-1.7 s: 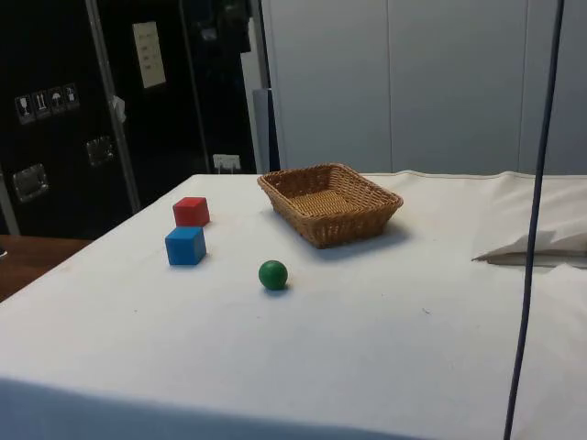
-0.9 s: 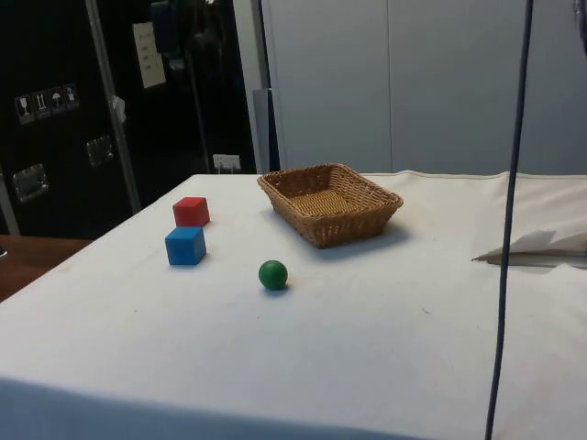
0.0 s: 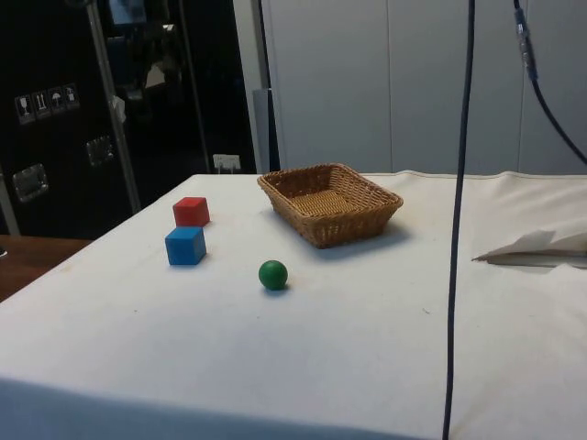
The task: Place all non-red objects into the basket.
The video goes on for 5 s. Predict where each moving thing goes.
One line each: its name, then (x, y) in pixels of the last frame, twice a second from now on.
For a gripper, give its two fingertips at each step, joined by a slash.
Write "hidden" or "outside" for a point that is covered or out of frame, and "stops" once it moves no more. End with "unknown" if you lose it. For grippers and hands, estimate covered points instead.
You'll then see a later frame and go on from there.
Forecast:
robot gripper: (142, 119)/(175, 104) (128, 126)/(162, 112) (113, 134)/(149, 119) (103, 141)/(139, 126) (107, 150)/(143, 134) (111, 158)/(146, 142) (118, 168)/(152, 151) (135, 181)/(165, 163) (148, 197)/(177, 178) (160, 218)/(185, 197) (169, 234)/(191, 213)

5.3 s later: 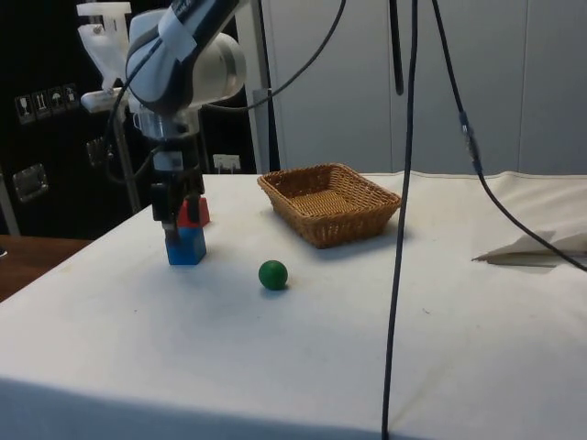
blue cube: (185, 246) (185, 246) (184, 240) (186, 225) (191, 195) (208, 168) (230, 143) (252, 122) (277, 111) (294, 114) (302, 129)
robot gripper: (172, 242)/(194, 220) (172, 258)/(194, 235) (174, 252)/(191, 234) (177, 236)/(192, 221) (183, 206)/(198, 192) (200, 178)/(214, 166) (223, 152)/(236, 141) (247, 131)/(258, 121) (271, 119)/(281, 111) (289, 123)/(299, 115) (296, 138)/(306, 129)

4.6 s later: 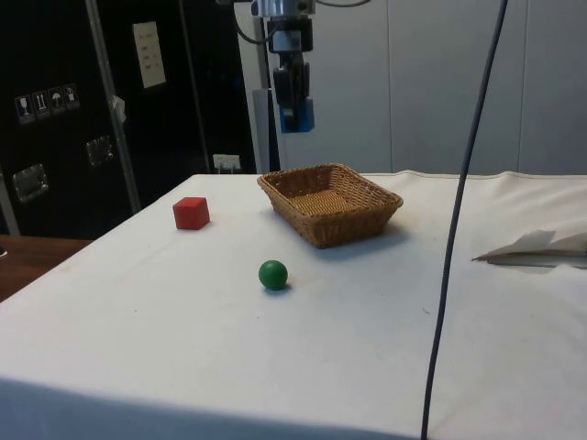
blue cube: (297, 115) (303, 132) (309, 149) (315, 166) (318, 180) (318, 191) stops
robot gripper: (292, 125)/(302, 116) (297, 141)/(308, 133) (303, 158)/(313, 149) (308, 175)/(319, 165) (310, 190)/(322, 179) (309, 203)/(324, 190) (305, 197)/(323, 184) (300, 179)/(319, 167) (294, 158)/(312, 147) (282, 138)/(299, 127) (270, 118)/(287, 108)

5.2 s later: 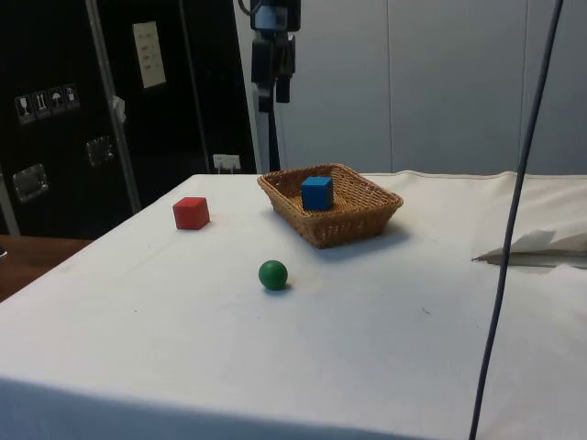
robot gripper: (266, 111)/(283, 102) (256, 107)/(273, 98) (260, 130)/(277, 118) (257, 162)/(273, 145) (252, 203)/(269, 182) (251, 236)/(269, 212) (254, 263)/(271, 237) (256, 272)/(272, 245) (260, 276)/(275, 250) (267, 284)/(277, 261) (270, 278)/(277, 259)

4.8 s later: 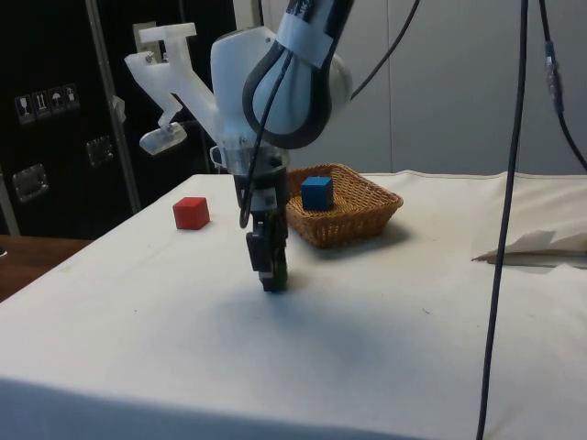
green ball: (273, 275) (272, 249) (271, 222) (279, 200) (293, 182) (309, 179) (322, 194) (326, 208) (328, 211) stops
robot gripper: (271, 289)/(277, 269) (270, 262)/(276, 244) (269, 236)/(275, 218) (277, 213)/(283, 197) (292, 193)/(296, 179) (308, 190)/(311, 177) (321, 205)/(323, 191) (324, 219)/(328, 203) (316, 207)/(321, 193) (304, 191)/(312, 178) (293, 174)/(304, 163)

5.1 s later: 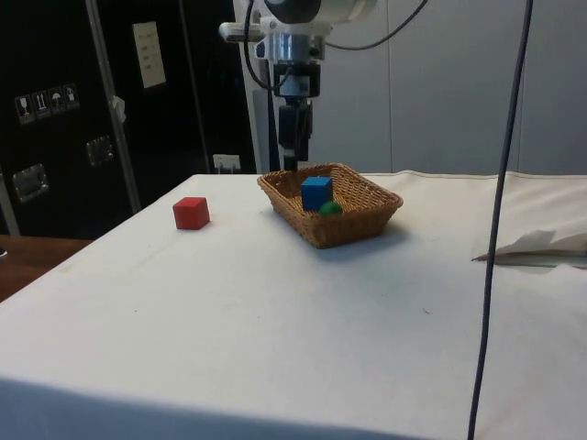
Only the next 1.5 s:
robot gripper: (291, 170)/(302, 159) (271, 171)/(283, 159) (251, 172)/(264, 159) (231, 173)/(246, 159)

